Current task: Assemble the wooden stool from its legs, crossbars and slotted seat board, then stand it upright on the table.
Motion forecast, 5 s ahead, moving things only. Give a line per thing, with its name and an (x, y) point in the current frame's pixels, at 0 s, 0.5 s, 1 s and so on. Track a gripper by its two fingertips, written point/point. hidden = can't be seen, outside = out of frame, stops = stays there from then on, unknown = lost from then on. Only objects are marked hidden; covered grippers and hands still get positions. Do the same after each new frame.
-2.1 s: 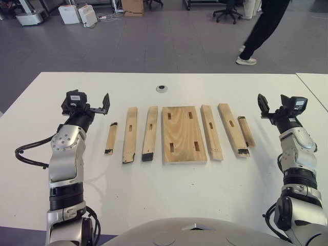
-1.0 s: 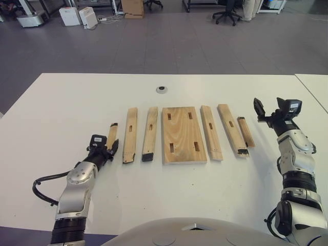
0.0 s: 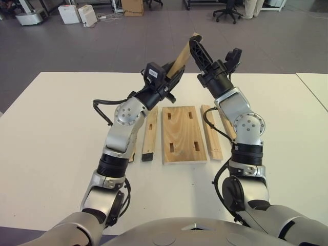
short wooden crossbar: (183, 57) (190, 69) (225, 112) (222, 113) (222, 113) (225, 113) (224, 110) (217, 97) (200, 87) (169, 98) (156, 109)
slotted wooden leg: (212, 132) (212, 132) (212, 132) (214, 132) (217, 131) (218, 131) (218, 127) (208, 113) (185, 98) (151, 105) (134, 111)
left gripper: (176, 60)/(185, 66) (183, 70)/(190, 77) (148, 77)/(162, 85) (146, 79)/(160, 85) (146, 81)/(159, 87) (147, 84)/(160, 90) (148, 86)/(161, 91) (154, 85)/(166, 87) (168, 81)/(176, 78) (141, 91)/(146, 87) (127, 99)/(132, 95)
right gripper: (190, 40)/(197, 36) (189, 50)/(201, 51) (227, 97)/(236, 98) (220, 100)/(228, 100) (215, 110)/(224, 109) (212, 126)/(228, 124) (211, 129)/(228, 127) (206, 120)/(219, 117) (187, 111)/(199, 102) (198, 127)/(208, 116) (204, 140)/(213, 129)

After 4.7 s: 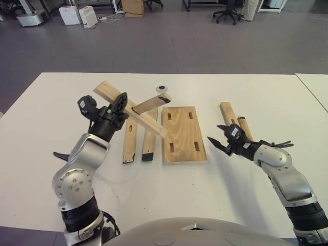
short wooden crossbar: (151, 104) (159, 113) (168, 122) (174, 127) (197, 131) (202, 132) (202, 132) (202, 132) (202, 132) (203, 132) (207, 132)
slotted wooden leg: (150, 134) (150, 134) (150, 133) (149, 133) (149, 133) (149, 133) (152, 119) (180, 69) (219, 68) (249, 106) (251, 119)
slotted wooden seat board: (183, 135) (181, 135) (178, 135) (176, 134) (189, 135) (192, 136) stops
slotted wooden leg: (131, 110) (137, 113) (143, 116) (148, 117) (168, 125) (173, 128) (173, 128) (173, 128) (173, 128) (174, 128) (178, 129)
left gripper: (122, 96)/(126, 93) (130, 100)/(136, 97) (137, 104)/(147, 102) (141, 102)/(156, 99) (167, 89)/(188, 89) (154, 115)/(173, 119) (144, 120)/(158, 123) (167, 74)/(178, 81) (169, 49)/(184, 61) (153, 54)/(170, 69) (147, 70)/(166, 81)
right gripper: (207, 136)/(217, 126) (203, 143)/(211, 132) (198, 150)/(205, 138) (195, 154)/(201, 141) (229, 105)/(240, 94) (231, 100)/(243, 90) (225, 91)/(237, 83) (211, 38)/(224, 35) (228, 39)/(240, 40) (261, 82)/(272, 85) (260, 95)/(270, 98)

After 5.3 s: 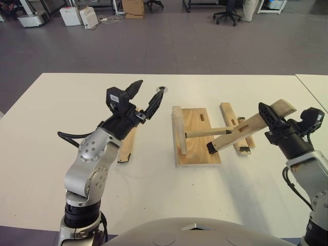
short wooden crossbar: (209, 133) (231, 127) (214, 128) (210, 128) (211, 128) (212, 127) (209, 129) (209, 128) (178, 140) (165, 139) (145, 119)
slotted wooden leg: (252, 126) (261, 123) (244, 119) (240, 119) (239, 118) (240, 119) (238, 121) (238, 121) (207, 146) (186, 149) (132, 134)
slotted wooden seat board: (195, 136) (212, 134) (198, 133) (197, 133) (196, 132) (196, 131) (195, 131) (196, 130) (184, 142) (179, 144) (173, 144)
slotted wooden leg: (180, 130) (204, 126) (190, 127) (186, 127) (186, 126) (187, 126) (184, 127) (183, 125) (152, 126) (144, 121) (146, 99)
left gripper: (143, 80)/(164, 89) (153, 81)/(174, 93) (163, 60)/(187, 72) (170, 73)/(192, 85) (173, 70)/(195, 84) (181, 56)/(204, 70) (181, 20)/(210, 40) (138, 48)/(159, 59) (135, 120)/(146, 135) (142, 142)/(148, 159) (131, 131)/(136, 145)
right gripper: (259, 103)/(270, 106) (262, 101)/(273, 103) (228, 111)/(240, 109) (219, 110)/(234, 105) (222, 100)/(235, 95) (238, 63)/(249, 58) (247, 34)/(256, 28) (255, 61)/(265, 59) (202, 108)/(210, 101) (204, 114)/(212, 104) (204, 137)/(205, 125)

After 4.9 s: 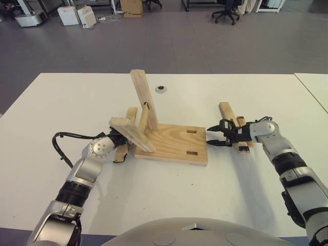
short wooden crossbar: (144, 119) (147, 119) (164, 106) (179, 95) (184, 94) stops
slotted wooden leg: (132, 134) (134, 133) (147, 110) (158, 92) (163, 90) stops
slotted wooden seat board: (172, 144) (175, 146) (177, 142) (180, 139) (187, 137) stops
slotted wooden leg: (145, 99) (151, 99) (177, 95) (200, 91) (206, 89) stops
short wooden crossbar: (247, 132) hidden hidden hidden (246, 132) (244, 129) (231, 100) (218, 71) (193, 56) (118, 94) (113, 116)
left gripper: (130, 130)/(135, 143) (134, 136)/(138, 149) (145, 124)/(150, 133) (150, 110)/(157, 117) (132, 95)/(148, 101) (129, 88)/(146, 94) (152, 63)/(166, 67) (176, 38)/(187, 40) (179, 27)/(189, 28) (104, 76)/(111, 76) (101, 103)/(107, 103)
right gripper: (207, 142)/(207, 130) (194, 117)/(200, 107) (194, 119)/(201, 110) (203, 117)/(212, 111) (240, 113)/(253, 110) (234, 122)/(246, 119) (220, 95)/(231, 88) (206, 67)/(217, 57) (198, 52)/(210, 39) (218, 83)/(230, 74) (217, 99)/(229, 91)

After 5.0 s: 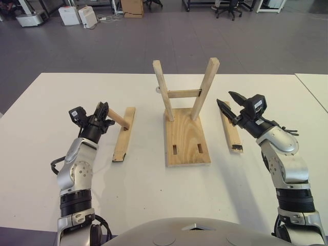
slotted wooden leg: (125, 134) (122, 135) (126, 132) (122, 133) (117, 133) (114, 133) (115, 132) (138, 93) (160, 55) (182, 39) (206, 70)
short wooden crossbar: (113, 116) (108, 118) (112, 116) (112, 116) (111, 116) (110, 116) (109, 114) (126, 76) (143, 37) (161, 23) (185, 57)
left gripper: (101, 103)/(107, 103) (94, 105)/(100, 105) (99, 101)/(105, 101) (101, 103)/(107, 102) (103, 104)/(110, 103) (104, 109)/(113, 109) (104, 130)/(119, 133) (122, 101)/(139, 106) (141, 73)/(158, 79) (158, 61)/(174, 70) (165, 83)/(180, 96)
right gripper: (217, 99)/(229, 91) (216, 99)/(228, 91) (214, 99)/(225, 92) (214, 99)/(225, 92) (213, 99)/(224, 91) (212, 99)/(224, 91) (211, 97)/(223, 90) (209, 60)/(222, 55) (208, 22)/(221, 21) (206, 3)/(220, 3) (218, 32)/(230, 33)

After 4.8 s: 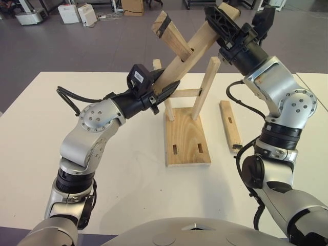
slotted wooden leg: (195, 50) (222, 100) (239, 129) (240, 128) (241, 114) (235, 113) stops
slotted wooden seat board: (187, 137) (187, 137) (187, 137) (187, 137) (193, 132) stops
slotted wooden leg: (206, 89) (206, 89) (206, 89) (206, 89) (205, 84) (203, 83) stops
slotted wooden leg: (231, 127) (231, 127) (231, 127) (231, 127) (231, 127) (231, 127) (231, 127) (231, 127) (230, 127) (247, 94) (269, 24)
short wooden crossbar: (173, 36) (204, 89) (223, 121) (221, 123) (215, 119) (207, 123) stops
left gripper: (166, 69)/(180, 80) (163, 102)/(179, 119) (156, 121)/(175, 140) (149, 118)/(170, 137) (150, 115)/(171, 133) (150, 115)/(170, 134) (149, 114)/(170, 132) (149, 112)/(170, 130) (150, 111)/(170, 129) (147, 80)/(170, 91) (142, 22)/(170, 17)
right gripper: (206, 7)/(218, 8) (236, 69)/(247, 71) (255, 106)/(265, 109) (254, 105)/(264, 107) (245, 91)/(256, 92) (233, 93)/(244, 92) (231, 93)/(242, 93) (242, 84)/(259, 84) (239, 100)/(259, 99) (241, 108)/(258, 105) (263, 46)/(286, 43)

